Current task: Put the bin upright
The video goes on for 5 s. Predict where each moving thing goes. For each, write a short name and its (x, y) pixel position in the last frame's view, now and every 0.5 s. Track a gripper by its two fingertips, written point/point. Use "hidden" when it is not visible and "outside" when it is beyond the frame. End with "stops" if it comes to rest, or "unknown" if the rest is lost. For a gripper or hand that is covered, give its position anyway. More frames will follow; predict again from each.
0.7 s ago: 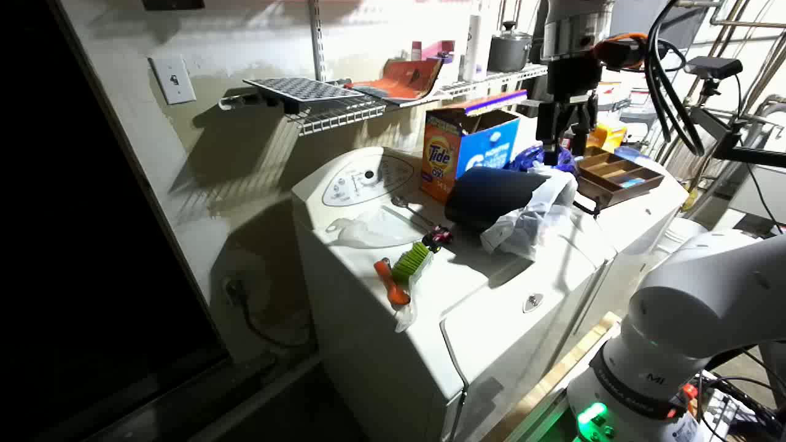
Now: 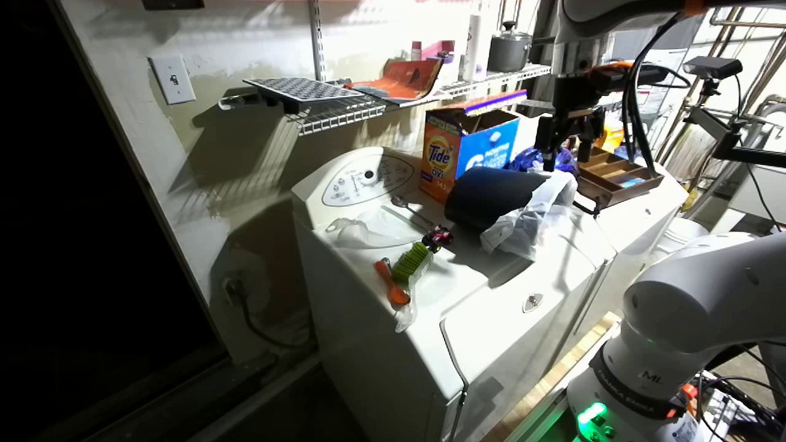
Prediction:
black bin with white liner: (508, 209) (508, 209) (508, 209) (508, 209) (506, 209) (504, 210) (506, 207) (513, 199) (522, 189) (527, 178) (527, 177)
gripper: (583, 161)/(551, 170) (574, 187)/(538, 187) (573, 197)/(538, 192) (581, 194)/(546, 184) (563, 196)/(534, 179) (544, 201)/(525, 184) (535, 193)/(527, 185) (532, 176)/(526, 172) (524, 163)/(521, 161) (515, 157)/(513, 157) (512, 157)/(511, 157)

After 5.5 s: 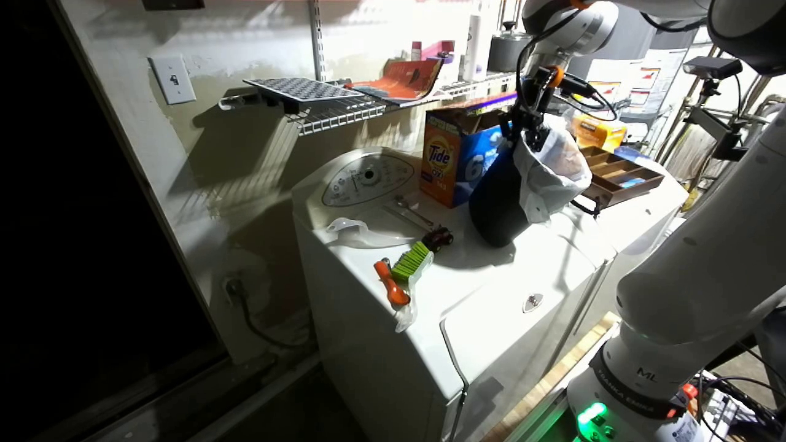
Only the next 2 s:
black bin with white liner: (528, 180) (522, 187) (518, 189) (512, 189) (511, 189)
gripper: (512, 160)/(511, 159) (512, 164)/(498, 160) (523, 153)/(493, 146) (540, 130)/(507, 124) (565, 108)/(529, 105)

